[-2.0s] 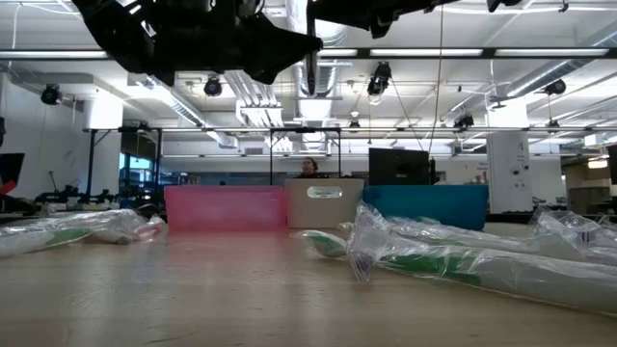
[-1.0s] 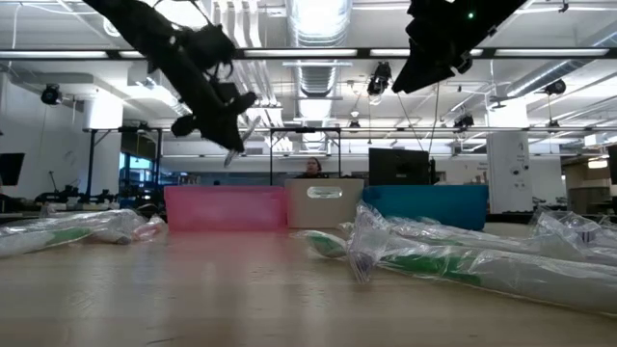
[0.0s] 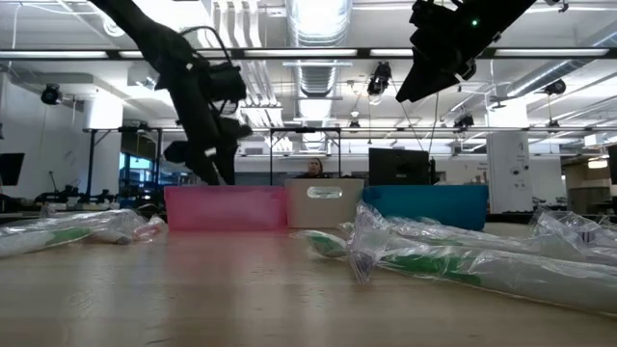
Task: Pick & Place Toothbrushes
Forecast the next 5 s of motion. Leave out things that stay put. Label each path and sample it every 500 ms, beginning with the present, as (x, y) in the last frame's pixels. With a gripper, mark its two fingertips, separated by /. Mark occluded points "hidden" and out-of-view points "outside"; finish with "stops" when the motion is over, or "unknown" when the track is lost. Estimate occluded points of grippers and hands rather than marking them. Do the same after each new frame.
wrapped red toothbrush: (482, 238) (482, 238) (482, 238) (482, 238) (482, 238) (485, 237) (496, 221) (484, 160) (439, 147) (442, 160) (471, 156)
robot's left gripper: (217, 192)/(230, 188) (213, 135)/(222, 129) (215, 107)/(222, 102) (257, 71)/(259, 63) stops
robot's right gripper: (399, 100)/(411, 101) (400, 94)/(408, 97) (411, 113)/(417, 117) (455, 178)/(468, 181) (449, 217)/(469, 216) (476, 243)/(489, 237) (518, 254)/(519, 253) (482, 148)/(482, 149) (435, 146)/(435, 147) (453, 170)/(454, 170) (480, 160)/(481, 160)

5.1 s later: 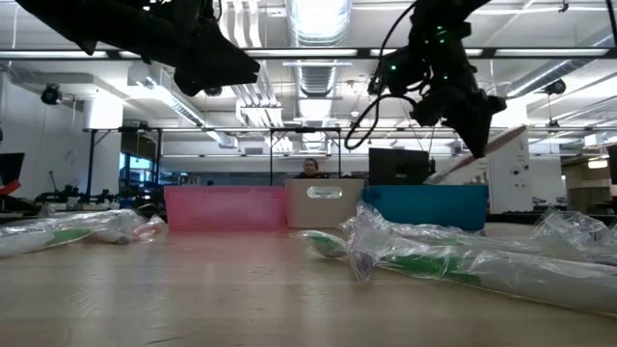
wrapped red toothbrush: (477, 155) (466, 176) (449, 183) (427, 181) hidden hidden hidden hidden hidden hidden hidden
robot's left gripper: (256, 78)/(258, 67) (255, 80)/(258, 69) (255, 81)/(257, 70) (255, 81)/(258, 70) (255, 81)/(258, 70) (255, 73)/(256, 66) (242, 75)/(236, 71) (176, 137)/(169, 135) (105, 171)/(96, 171) (113, 188)/(91, 189) (118, 225)/(89, 231)
robot's right gripper: (483, 156)/(484, 156) (475, 176)/(475, 175) (457, 185)/(458, 184) (435, 182)/(436, 182) (426, 180)/(436, 178) (387, 126)/(396, 128) (398, 91)/(400, 95) (428, 119)/(429, 121) (421, 113)/(421, 117) stops

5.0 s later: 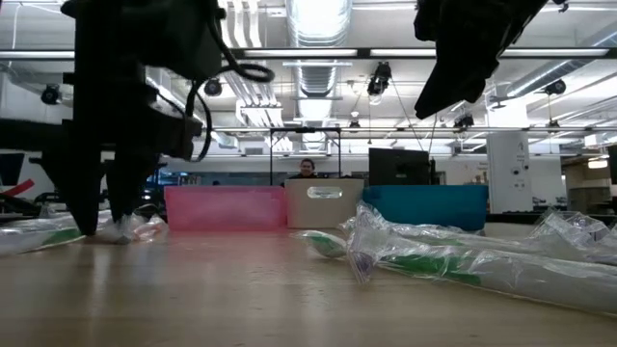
wrapped dark toothbrush: (108, 231) (107, 230) (119, 209) (186, 112) (253, 66) (262, 100) (253, 154) (246, 191) hidden hidden hidden
wrapped green toothbrush: (56, 235) (44, 233) (38, 226) (52, 214) (48, 233) stops
robot's left gripper: (118, 225)/(89, 231) (104, 240)/(78, 245) (117, 224)/(110, 225) (214, 43)/(209, 41) (265, 31)/(263, 33) (262, 107)/(260, 108) (256, 157)/(254, 158) (248, 192)/(245, 193) (251, 204)/(240, 207) (257, 168)/(244, 175) (254, 101)/(250, 106)
robot's right gripper: (418, 111)/(420, 117) (420, 115)/(421, 120) (424, 123)/(424, 125) (430, 132)/(430, 134) (429, 130)/(429, 134) (431, 133)/(431, 137) (431, 134)/(431, 138) (429, 133)/(429, 136) stops

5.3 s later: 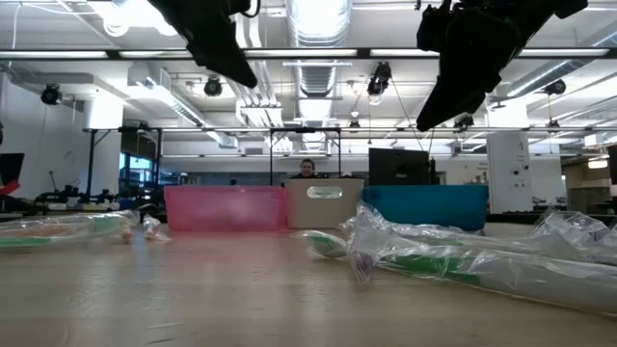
wrapped green toothbrush: (472, 250) (472, 250) (472, 250) (472, 250) (472, 250) (472, 250) (468, 240) (410, 141) (375, 126) (351, 136) (326, 147)
robot's left gripper: (252, 86)/(253, 83) (277, 55)/(278, 50) (261, 44)/(263, 40) (245, 50)/(247, 47) (243, 48)/(244, 46) (242, 50)/(244, 47) (241, 49)/(243, 46) (232, 69)/(232, 67) (226, 77)/(227, 76) stops
robot's right gripper: (420, 125)/(421, 130) (426, 124)/(426, 127) (442, 147)/(442, 148) (454, 150)/(459, 155) (449, 219)/(466, 219) (477, 253)/(491, 249) (489, 255)/(491, 255) (438, 139)/(439, 140) (370, 122)/(371, 123) (350, 142)/(351, 142) (337, 154)/(338, 154)

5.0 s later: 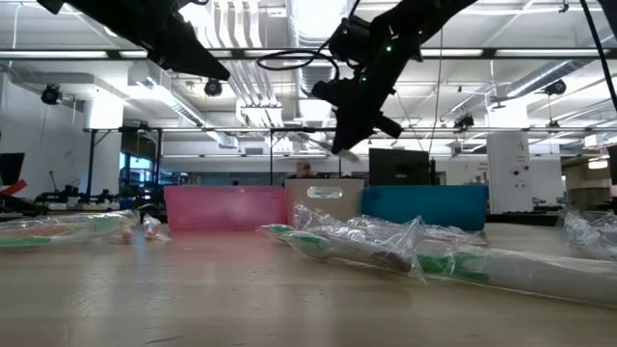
wrapped green toothbrush: (326, 147) (326, 172) (329, 190) (327, 195) stops
robot's right gripper: (337, 154)/(338, 154) (336, 171)/(337, 171) (334, 191)/(339, 192) (325, 162)/(338, 167) (335, 111)/(345, 117) (362, 75)/(365, 78) (407, 41)/(408, 42) (451, 70)/(453, 71) (410, 127)/(417, 135) (414, 175)/(425, 181) (409, 219)/(420, 221)

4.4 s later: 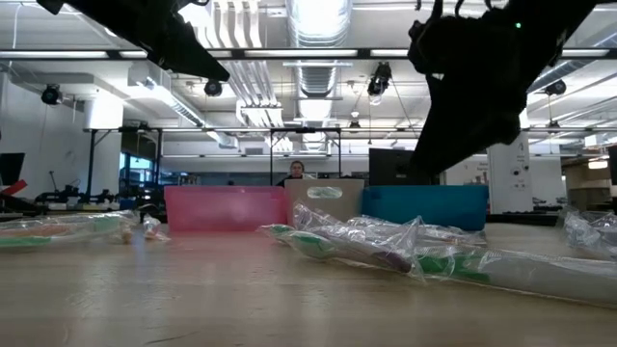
wrapped orange toothbrush: (419, 233) (419, 233) (419, 233) (417, 231) (417, 197) (419, 142) (423, 150) (427, 191) hidden hidden hidden
robot's right gripper: (414, 168)/(425, 174) (410, 206)/(421, 210) (407, 244)/(417, 242) (405, 247)/(407, 246) (404, 163)/(404, 163) (428, 102)/(428, 102) (434, 151)/(434, 151) (440, 193)/(441, 193) (424, 185)/(437, 182) (403, 138)/(415, 137) (404, 118)/(410, 119)

